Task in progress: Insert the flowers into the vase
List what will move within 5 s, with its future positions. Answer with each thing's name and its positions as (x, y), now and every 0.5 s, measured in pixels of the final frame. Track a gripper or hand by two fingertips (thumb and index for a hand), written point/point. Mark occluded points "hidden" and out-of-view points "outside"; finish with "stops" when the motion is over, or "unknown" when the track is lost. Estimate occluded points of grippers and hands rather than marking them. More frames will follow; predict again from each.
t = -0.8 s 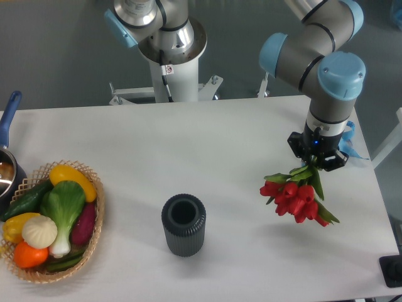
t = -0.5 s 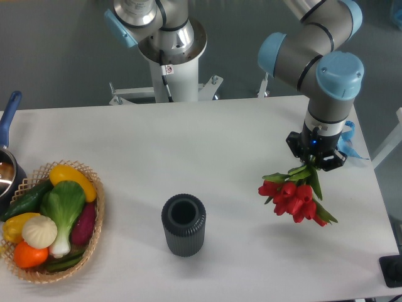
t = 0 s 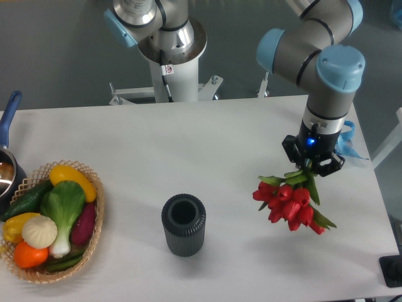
red tulip bouquet: (293, 198) (282, 194) (272, 191) (248, 173) (215, 180) (194, 189) (186, 193) (187, 195) (184, 203) (181, 211) (181, 211)
gripper: (306, 175)/(306, 175) (287, 199)/(287, 199) (252, 200)/(252, 200) (232, 188)/(231, 187) (201, 199)/(198, 196) (185, 210)/(182, 207) (179, 210)/(176, 206) (186, 213)/(181, 207) (201, 222)/(176, 194) (229, 215)/(199, 186) (287, 194)/(251, 171)

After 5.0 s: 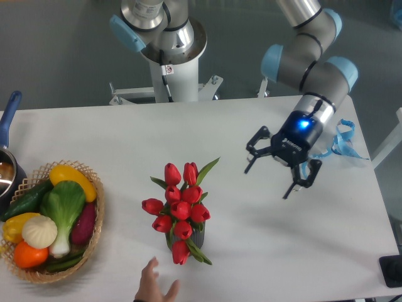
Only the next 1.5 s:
red tulip bouquet: (181, 211) (182, 209) (149, 172) (131, 151)
dark ribbed vase: (183, 225) (184, 223) (156, 192) (141, 176)
human hand: (177, 282)/(155, 259) (190, 251)/(156, 220) (169, 213)/(134, 193) (158, 192)/(122, 179)
gripper: (287, 194)/(251, 171) (319, 190)/(280, 173) (352, 173)/(313, 163) unknown

